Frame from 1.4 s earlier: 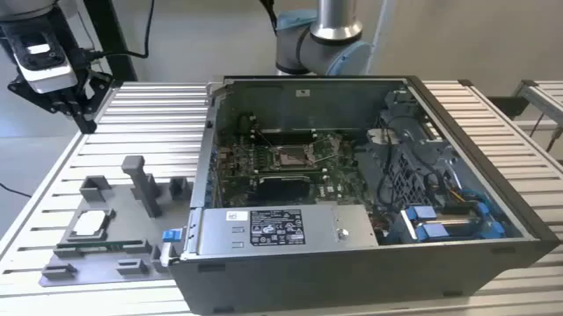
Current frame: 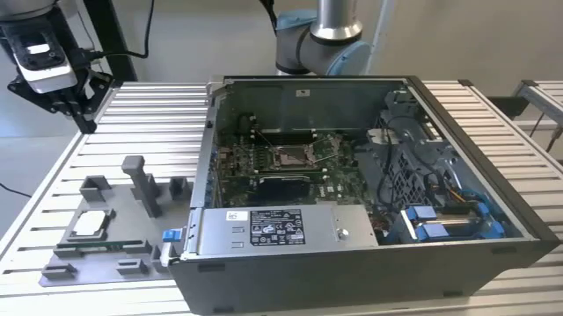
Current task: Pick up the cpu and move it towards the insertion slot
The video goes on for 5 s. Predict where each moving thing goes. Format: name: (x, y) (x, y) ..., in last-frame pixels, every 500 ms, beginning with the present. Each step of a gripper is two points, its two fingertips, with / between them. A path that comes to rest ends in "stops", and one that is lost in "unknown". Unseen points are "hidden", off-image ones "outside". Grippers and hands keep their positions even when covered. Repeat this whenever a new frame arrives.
gripper: (86, 126)/(86, 126) (80, 126)/(80, 126) (69, 131)/(69, 131) (63, 137)/(63, 137) (60, 140)/(60, 140) (60, 140)/(60, 140) (87, 134)/(24, 134) stops

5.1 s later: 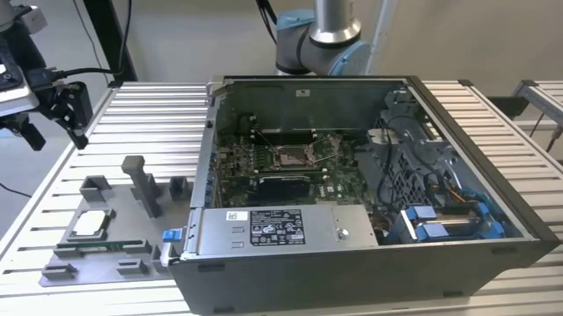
gripper: (87, 137)/(24, 137) (87, 140)/(25, 141) (89, 145)/(27, 145) (90, 148)/(29, 149) (91, 152)/(30, 153) (92, 155)/(33, 156) (93, 157)/(33, 157) stops

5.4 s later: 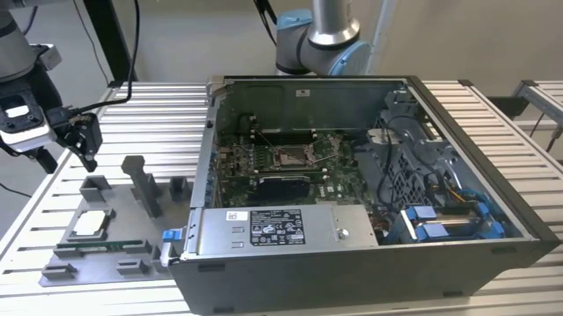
gripper: (94, 160)/(36, 161) (95, 161)/(37, 162) (96, 163)/(38, 164) (96, 164)/(39, 165) (97, 168)/(39, 168) (97, 173)/(41, 174) (99, 176)/(42, 177) stops

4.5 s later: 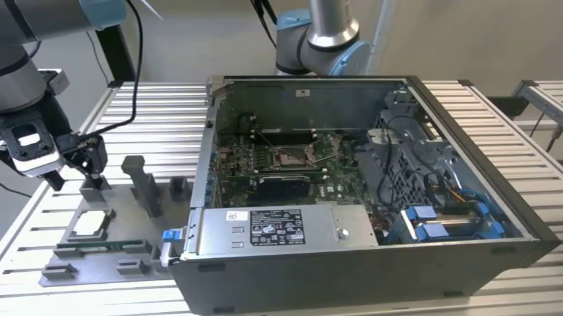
gripper: (99, 178)/(43, 179) (99, 179)/(43, 180) (99, 179)/(43, 180) (99, 180)/(43, 181) (99, 180)/(43, 181) (100, 181)/(44, 182) (100, 183)/(45, 184) (101, 185)/(46, 186) (101, 186)/(46, 188) (102, 188)/(47, 190) (102, 193)/(47, 194)

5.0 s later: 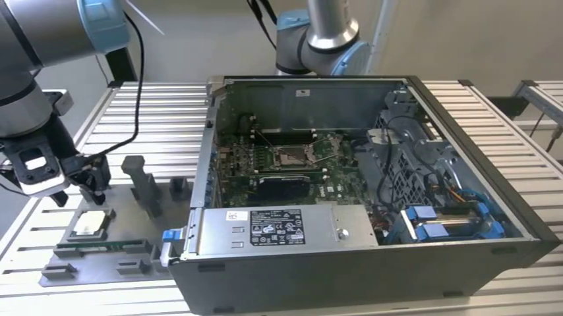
gripper: (102, 193)/(47, 194) (101, 199)/(46, 200) (102, 203)/(48, 204) (103, 206)/(49, 207) (103, 209)/(50, 210) (104, 211)/(51, 212) (105, 214)/(52, 214) stops

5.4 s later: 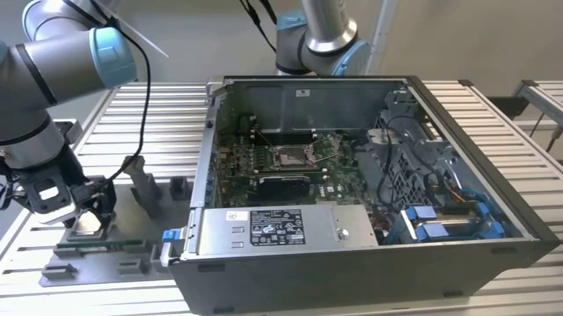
square silver cpu: (89, 223) (89, 223) (89, 223) (89, 223) (89, 223) (86, 219) (80, 213) (75, 206) (68, 199) (62, 191) (58, 186)
gripper: (106, 216)/(54, 217) (106, 216)/(54, 217) (83, 221)/(83, 221) (83, 221)/(83, 221) (83, 221)/(83, 221) (82, 219)/(82, 219) (78, 213)/(78, 213) (73, 206)/(73, 206) (68, 199)/(68, 199) (62, 190)/(62, 190) (55, 181)/(55, 181)

